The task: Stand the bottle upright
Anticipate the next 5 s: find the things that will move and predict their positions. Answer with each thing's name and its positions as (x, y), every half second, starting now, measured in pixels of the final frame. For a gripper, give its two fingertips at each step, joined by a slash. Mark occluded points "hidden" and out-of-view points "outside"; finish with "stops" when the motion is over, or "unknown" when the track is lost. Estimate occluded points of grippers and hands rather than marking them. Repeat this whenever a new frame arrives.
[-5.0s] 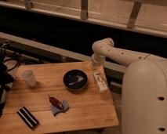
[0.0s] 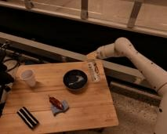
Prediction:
white labeled bottle: (93, 70) (94, 69) (94, 69) (94, 68) (95, 67) (95, 66) (95, 66) (95, 65) stops
robot's right gripper: (86, 56)/(89, 55) (85, 56)/(88, 54) (87, 55)/(89, 53) (89, 55)/(91, 53) (89, 53)/(91, 51) (88, 55)/(90, 52) (90, 54)/(92, 52) (91, 52)/(94, 50) (91, 52)/(93, 50) (89, 52)/(91, 49) (91, 51)/(93, 49)

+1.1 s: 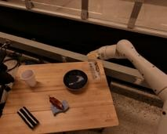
white labeled bottle: (94, 69) (95, 68) (95, 67) (95, 66) (95, 65) (95, 65) (95, 65) (94, 64) (94, 64) (93, 63) (93, 63)
robot's right gripper: (87, 55)/(89, 53) (89, 55)/(92, 53) (89, 54)/(91, 51) (88, 54)/(90, 52) (91, 53)/(93, 51) (91, 52)/(93, 50) (90, 52)/(93, 50) (90, 52)/(92, 49) (91, 52)/(93, 49) (91, 52)/(93, 50) (90, 50)/(92, 48)

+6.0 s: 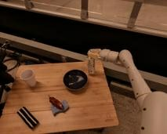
white labeled bottle: (91, 64) (90, 63) (90, 63) (89, 63) (89, 63) (88, 63) (87, 64) (87, 64) (86, 64) stops
robot's right gripper: (88, 53)/(90, 51) (88, 53)/(90, 50) (87, 52)/(89, 49) (87, 53)/(88, 51) (86, 54)/(88, 51) (86, 54)/(87, 51) (85, 54)/(87, 51) (84, 54)/(86, 52) (84, 55)/(86, 52) (83, 55)/(85, 52) (82, 55)/(84, 52)

